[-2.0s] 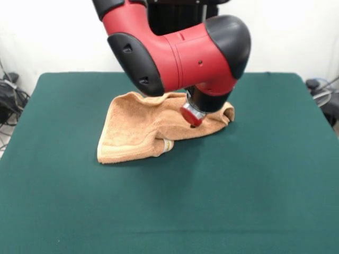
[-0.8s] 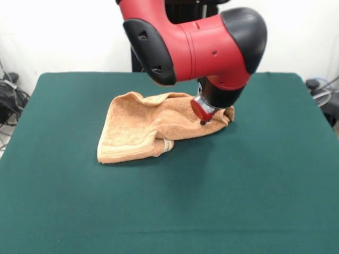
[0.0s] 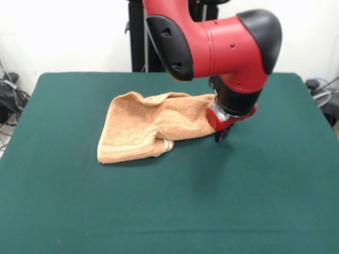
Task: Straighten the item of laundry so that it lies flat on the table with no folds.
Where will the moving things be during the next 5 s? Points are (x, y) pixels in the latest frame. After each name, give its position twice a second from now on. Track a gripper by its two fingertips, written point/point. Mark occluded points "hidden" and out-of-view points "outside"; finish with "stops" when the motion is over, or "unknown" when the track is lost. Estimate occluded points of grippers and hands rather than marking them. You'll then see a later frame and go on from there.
gripper: (223, 140)/(223, 140) (233, 148)/(233, 148) (234, 147)/(234, 147) (228, 147)/(228, 147) (228, 136)/(228, 136) (233, 119)/(233, 119) (225, 98)/(225, 98) (223, 85)/(223, 85) (220, 84)/(220, 84) (219, 89)/(219, 89) (219, 108)/(219, 108)

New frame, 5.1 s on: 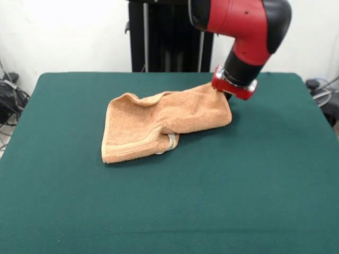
gripper: (219, 108)/(219, 108) (218, 108)/(218, 108) (218, 108)/(218, 108) (217, 109)/(217, 109) (217, 109)/(217, 109) (216, 111)/(216, 111) (216, 111)/(216, 111) (216, 110)/(216, 110) (216, 110)/(216, 110) (220, 108)/(220, 108) (233, 101)/(233, 101)

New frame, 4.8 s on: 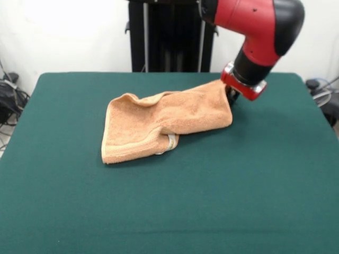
gripper: (228, 104)/(228, 104) (239, 98)/(239, 98) (239, 97)/(239, 97) (224, 96)/(224, 96) (202, 93)/(202, 93) (174, 102)/(174, 102) (177, 105)/(177, 105) (186, 108)/(186, 108) (187, 119)/(187, 119) (186, 128)/(185, 127) (193, 131)/(179, 123)

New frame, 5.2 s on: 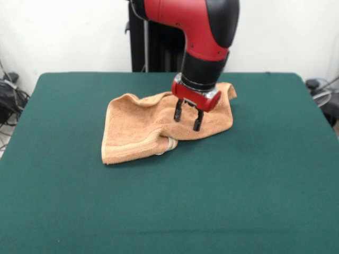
gripper: (193, 130)/(179, 122) (198, 117)/(183, 110) (208, 97)/(194, 89) (216, 80)/(201, 72) (204, 70)/(190, 60) (191, 61)/(178, 50) (188, 57)/(176, 46) (185, 72)/(174, 61) (163, 93)/(151, 82) (161, 100)/(150, 89) (160, 104)/(149, 93)

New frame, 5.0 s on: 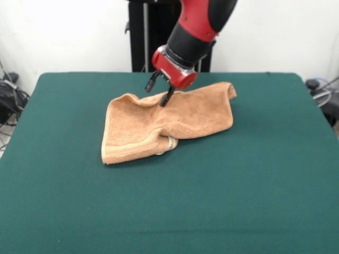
orange towel: (166, 121) (166, 121) (165, 120) (165, 120) (164, 120) (164, 120) (162, 118) (160, 115) stops
gripper: (160, 104)/(149, 93) (156, 104)/(146, 94) (155, 107)/(145, 96) (155, 110)/(145, 99) (155, 110)/(145, 100) (155, 110)/(145, 99) (152, 99)/(143, 89) (154, 80)/(146, 70) (160, 67)/(153, 58) (165, 64)/(157, 54) (169, 71)/(160, 62)

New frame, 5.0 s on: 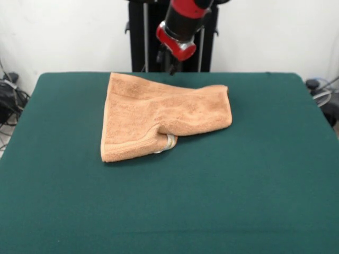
gripper: (170, 74)/(161, 64) (174, 85)/(163, 77) (173, 91)/(162, 84) (171, 96)/(159, 88) (171, 102)/(159, 95) (170, 105)/(158, 99) (169, 105)/(156, 101) (169, 104)/(155, 101) (169, 102)/(155, 101) stops

